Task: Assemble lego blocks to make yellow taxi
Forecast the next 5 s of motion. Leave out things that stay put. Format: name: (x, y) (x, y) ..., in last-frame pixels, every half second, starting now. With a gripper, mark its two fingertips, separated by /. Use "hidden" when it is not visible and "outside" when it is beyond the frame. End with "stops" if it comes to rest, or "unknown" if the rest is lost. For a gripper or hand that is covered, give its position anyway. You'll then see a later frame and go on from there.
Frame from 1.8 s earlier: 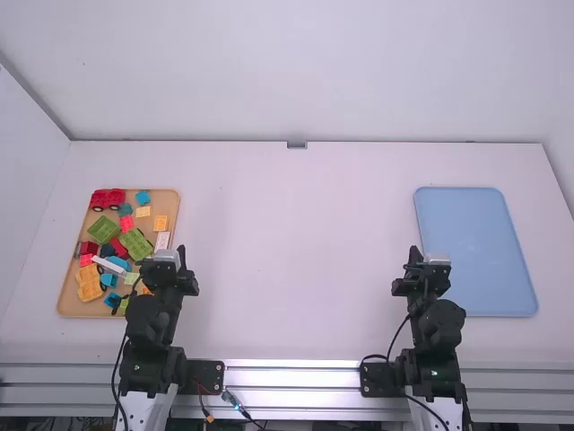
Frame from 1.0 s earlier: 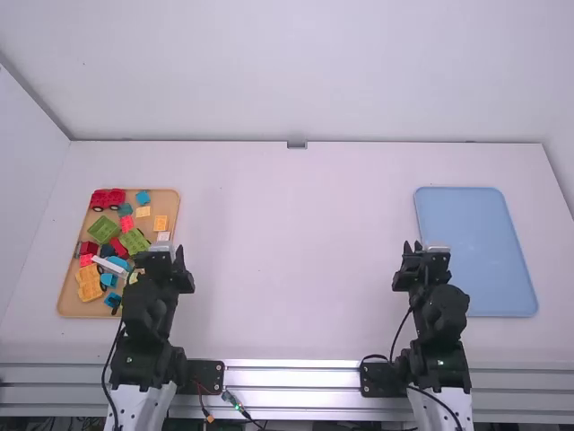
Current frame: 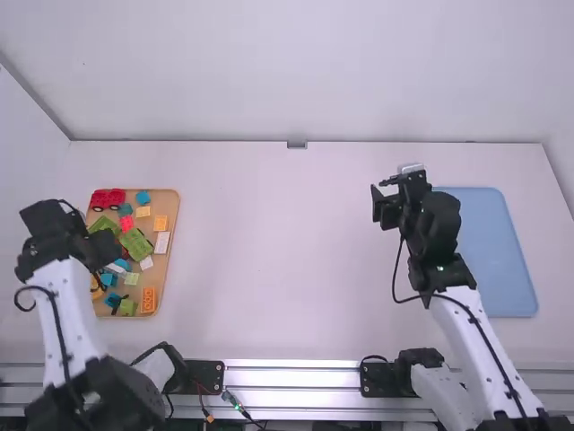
yellow lego car base with wheels: (90, 283) (90, 283) (90, 283) (90, 283) (90, 283) (91, 283) (91, 283) (91, 283) (76, 272) (157, 260) (238, 248)
robot's left gripper: (82, 265)/(114, 248) (60, 298)/(95, 279) (55, 295)/(86, 281) (73, 292)/(101, 281) (75, 295)/(102, 284) (78, 296)/(105, 285) (85, 294)/(107, 285) (84, 294)/(105, 285) (70, 285)/(93, 274) (143, 214)/(165, 220) (246, 220)/(256, 238)
robot's right gripper: (371, 185)/(403, 177) (353, 163)/(391, 150) (345, 162)/(383, 147) (346, 162)/(384, 147) (345, 162)/(384, 147) (345, 162)/(384, 147) (345, 162)/(383, 147) (345, 162)/(383, 147) (345, 163)/(383, 148) (345, 165)/(383, 153) (379, 171)/(422, 165)

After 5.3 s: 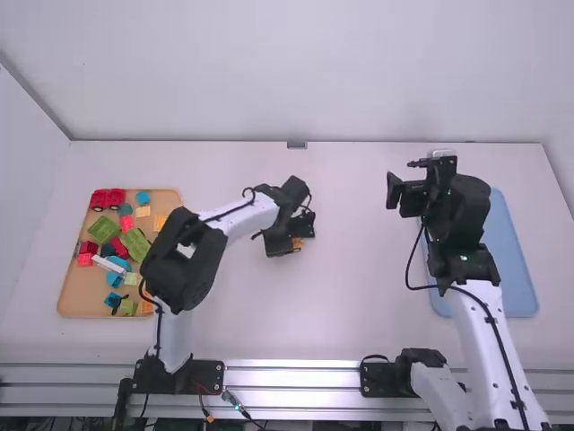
yellow lego car base with wheels: (287, 241) (295, 260) stops
robot's left gripper: (277, 234)/(280, 254) (289, 253)/(289, 273) (287, 246)/(287, 279) (214, 183)/(242, 203) (135, 203)/(171, 191) (131, 206)/(163, 203) (142, 216)/(167, 216) (146, 221)/(168, 220) (152, 223)/(171, 222) (155, 226)/(172, 225) (158, 226)/(168, 225)
robot's right gripper: (389, 173)/(433, 169) (386, 176)/(430, 171) (386, 176)/(430, 171) (387, 174)/(430, 169) (384, 169)/(428, 163) (380, 169)/(423, 161) (372, 169)/(415, 160) stops

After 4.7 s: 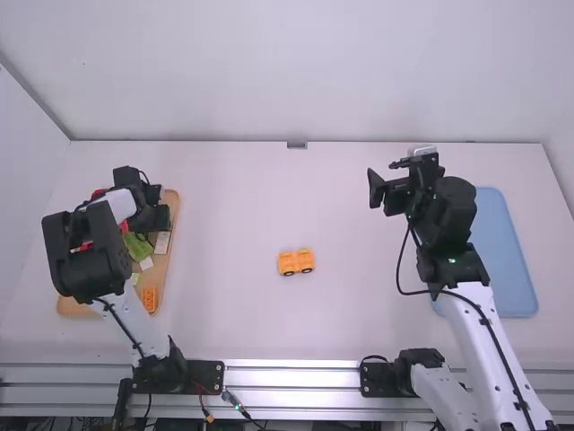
yellow square lego brick: hidden hidden hidden (208, 183) (255, 190) (270, 193) (274, 195) (277, 195) (279, 195) (279, 193) (279, 190)
robot's left gripper: (156, 226)/(170, 225) (158, 226)/(168, 225) (158, 225)/(167, 224) (190, 186)/(199, 189) (267, 192)/(270, 201) (275, 193)/(276, 204) (277, 194)/(278, 204) (283, 195)/(284, 205) (282, 196)/(283, 206) (282, 195)/(283, 205) (282, 190)/(283, 201)
robot's right gripper: (369, 170)/(412, 160) (369, 170)/(412, 160) (341, 172)/(381, 149) (319, 167)/(344, 144) (295, 194)/(299, 167) (284, 209)/(281, 182) (280, 204)/(278, 180) (274, 201)/(273, 185) (275, 200)/(275, 183) (277, 198)/(276, 182) (280, 194)/(279, 180)

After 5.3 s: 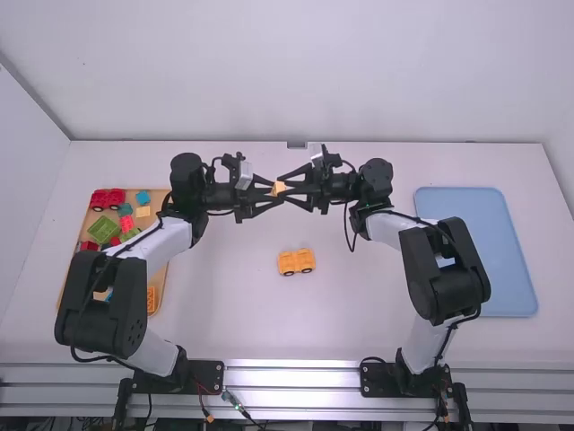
yellow square lego brick: (278, 189) (283, 188) (292, 188) (300, 188) (337, 224) (345, 249) (342, 257) (338, 261) stops
robot's left gripper: (282, 188)/(283, 199) (282, 187)/(283, 201) (280, 180)/(283, 213) (262, 182)/(275, 206) (255, 177)/(272, 200) (253, 177)/(270, 200) (253, 177)/(270, 199) (253, 178)/(270, 200) (255, 187)/(271, 211) (282, 214)/(286, 250) (286, 224)/(291, 258)
robot's right gripper: (280, 193)/(279, 180) (279, 192)/(278, 182) (280, 187)/(280, 177) (298, 183)/(303, 179) (327, 220)/(332, 211) (336, 252)/(336, 242) (335, 257)/(334, 248) (330, 271)/(328, 249) (325, 267)/(324, 237) (338, 258)/(337, 225) (339, 258)/(340, 224)

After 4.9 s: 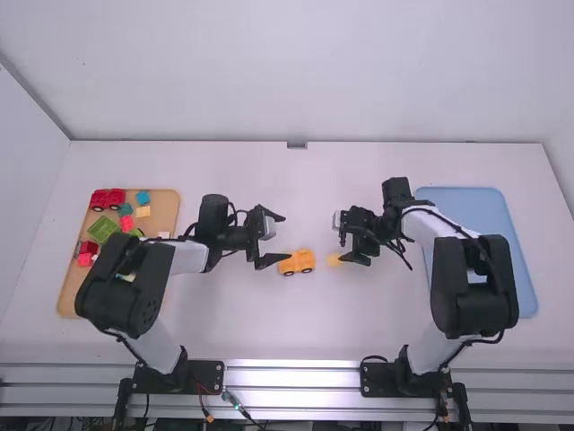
yellow square lego brick: (335, 260) (335, 260) (335, 260) (335, 260) (335, 259) (335, 259) (334, 257) (331, 254) (316, 251) (313, 249) (307, 243)
robot's left gripper: (285, 219)/(291, 255) (288, 231)/(292, 264) (290, 232)/(294, 265) (290, 232)/(294, 265) (290, 232)/(294, 265) (290, 233)/(294, 266) (295, 243)/(299, 275) (295, 245)/(300, 275) (296, 250)/(298, 272) (298, 248)/(299, 267) (299, 246)/(298, 265)
robot's right gripper: (340, 258)/(341, 224) (331, 270)/(331, 235) (332, 275)/(331, 243) (329, 271)/(328, 247) (331, 267)/(330, 252) (333, 264)/(333, 254) (332, 265)/(332, 256) (330, 261)/(329, 251) (317, 258)/(315, 248) (313, 258)/(311, 248) (307, 249)/(306, 239)

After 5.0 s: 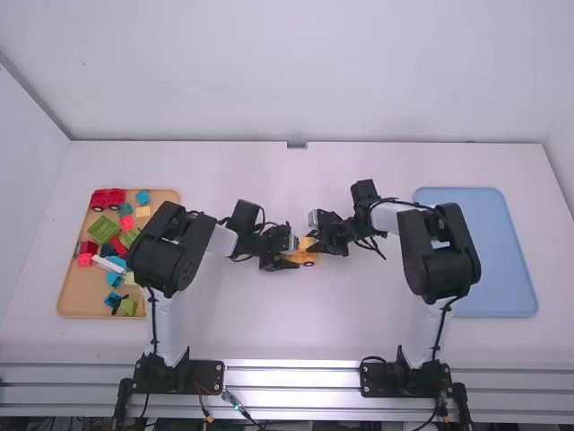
yellow square lego brick: (307, 243) (306, 247) (305, 249) (308, 250) (312, 252) (311, 254) stops
robot's right gripper: (307, 249)/(306, 239) (306, 253)/(306, 243) (307, 253)/(308, 243) (308, 256)/(309, 246) (311, 254)/(311, 244) (310, 261)/(310, 251) (303, 261)/(303, 251) (309, 259)/(309, 249) (308, 261)/(308, 251) (308, 261)/(308, 251) (306, 265)/(307, 241)

